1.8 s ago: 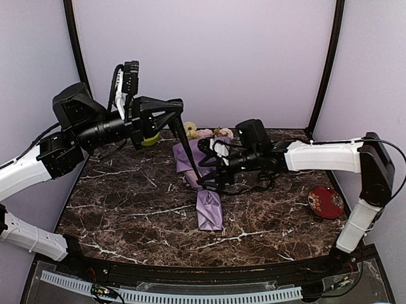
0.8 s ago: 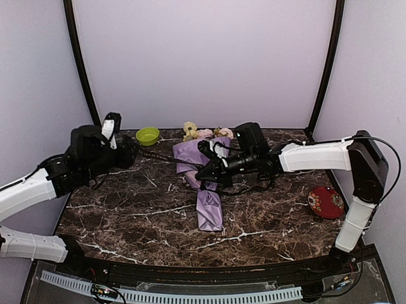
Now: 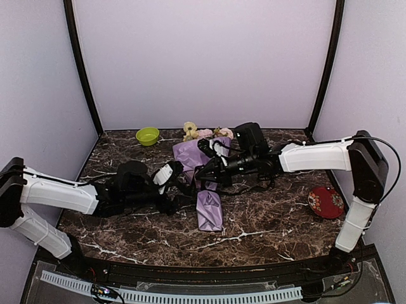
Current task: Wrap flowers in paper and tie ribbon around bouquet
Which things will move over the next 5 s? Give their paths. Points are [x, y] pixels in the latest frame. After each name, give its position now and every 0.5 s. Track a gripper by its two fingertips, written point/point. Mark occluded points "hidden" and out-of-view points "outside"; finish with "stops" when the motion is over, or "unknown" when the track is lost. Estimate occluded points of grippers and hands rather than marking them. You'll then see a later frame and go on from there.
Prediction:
black ribbon: [214, 189] [214, 189] [214, 189] [216, 190] [219, 191] [224, 184] [217, 185] [207, 190] [197, 195] stops
robot's left gripper: [178, 181]/[191, 198] [198, 175]/[207, 187] [206, 179]/[206, 179] [207, 183]/[207, 183] [205, 185]/[205, 186] [205, 184]/[205, 185] [204, 191]/[204, 192] [205, 194]/[205, 194] [207, 196]/[207, 196] stops
robot's right gripper: [197, 178]/[197, 177] [196, 172]/[196, 172] [199, 171]/[202, 164] [265, 144]/[277, 141] [274, 169]/[283, 169] [268, 148]/[268, 148] [150, 105]/[150, 104] [127, 157]/[144, 137] [198, 131]/[215, 111] [207, 186]/[207, 170] [201, 184]/[201, 183]

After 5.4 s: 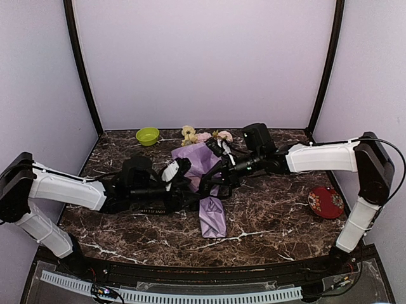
black ribbon: [192, 196] [192, 196] [192, 196] [192, 194] [205, 191] [219, 197] [223, 203] [221, 205] stops
robot's left gripper: [190, 181]/[199, 195] [157, 189]/[170, 196] [166, 197]/[174, 200] [171, 194]/[171, 194] [195, 195]/[195, 195] [259, 203]/[259, 204] [256, 218]/[254, 231] [211, 176]/[214, 189] [203, 177]/[210, 189] [208, 183]/[211, 188] [206, 191]/[206, 192]
robot's right gripper: [203, 181]/[203, 181] [203, 180]/[203, 179] [203, 180]/[203, 180] [203, 178]/[203, 178] [204, 164]/[204, 163] [206, 162]/[206, 162] [206, 163]/[206, 163] [206, 164]/[206, 164] [204, 166]/[204, 166] [200, 169]/[201, 168] [212, 163]/[217, 158]

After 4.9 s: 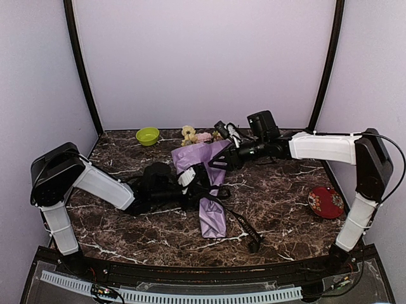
robot's left gripper: [207, 190]/[207, 191] [204, 190]/[204, 190] [205, 187]/[205, 187] [205, 187]/[205, 187] [205, 186]/[205, 187] [200, 185]/[205, 195] [181, 183]/[187, 194] [191, 166]/[198, 174] [195, 171]/[201, 179] [192, 169]/[200, 176] [201, 172]/[206, 180]
robot's right gripper: [209, 165]/[214, 160] [213, 174]/[214, 172] [211, 186]/[212, 185] [210, 194]/[209, 192] [207, 197]/[207, 194] [207, 195]/[207, 195] [208, 196]/[208, 195] [208, 195]/[208, 195] [207, 191]/[207, 191] stops

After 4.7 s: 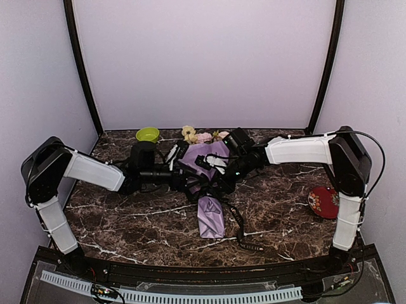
black ribbon: [221, 206] [221, 206] [220, 205] [216, 205] [205, 204] [200, 204] [198, 203] stops
robot's left gripper: [196, 172]/[202, 180] [203, 179]/[205, 183] [199, 180]/[200, 180] [181, 188]/[181, 188] [167, 197]/[167, 197] [163, 201]/[163, 201] [148, 189]/[161, 193] [151, 187]/[161, 193] [155, 193]/[167, 204] [165, 193]/[165, 193] [162, 188]/[162, 188]
robot's right gripper: [207, 191]/[207, 191] [207, 191]/[207, 191] [209, 191]/[209, 191] [218, 184]/[218, 183] [227, 190]/[227, 190] [232, 202]/[232, 202] [232, 200]/[232, 200] [231, 198]/[231, 198] [231, 197]/[231, 197] [229, 198]/[230, 198] [228, 215]/[228, 215]

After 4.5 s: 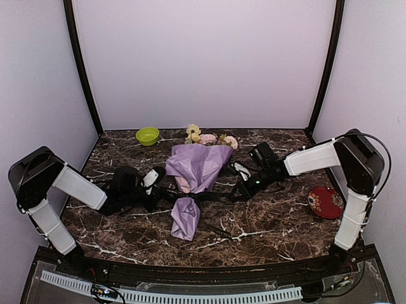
flower bouquet in purple paper: [198, 177] [197, 176] [197, 176] [196, 175] [200, 176] [203, 178] stops
black ribbon: [198, 203] [197, 202] [196, 202] [195, 202] [202, 203] [209, 204] [214, 205] [213, 205] [211, 205] stops
robot's left gripper: [165, 193]/[165, 193] [162, 188]/[162, 188] [161, 188]/[161, 188] [161, 188]/[161, 188] [163, 190]/[163, 190] [191, 204]/[191, 204] [188, 212]/[188, 212] [184, 210]/[184, 210] [181, 207]/[181, 207] stops
robot's right gripper: [229, 198]/[230, 198] [228, 215]/[228, 215] [231, 223]/[231, 222] [232, 224]/[232, 224] [231, 221]/[235, 219] [240, 193]/[245, 191] [222, 204]/[227, 200] [217, 207]/[218, 206] [217, 202]/[218, 202] [215, 223]/[217, 218] [234, 208]/[249, 196]

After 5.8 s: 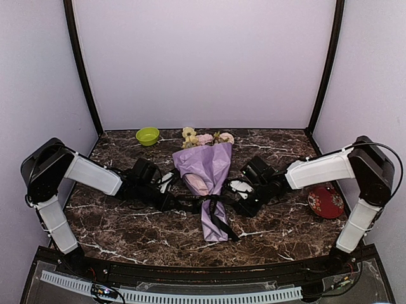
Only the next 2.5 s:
black ribbon: [211, 208] [203, 208] [199, 209] stops
robot's left gripper: [179, 205]/[179, 205] [173, 196]/[173, 196] [171, 197]/[171, 197] [163, 193]/[172, 199] [133, 159]/[150, 159] [111, 163]/[131, 164]
robot's right gripper: [237, 213]/[239, 211] [234, 221]/[234, 221] [232, 224]/[234, 222] [234, 189]/[248, 178] [294, 140]/[311, 146] [307, 146]/[325, 154]

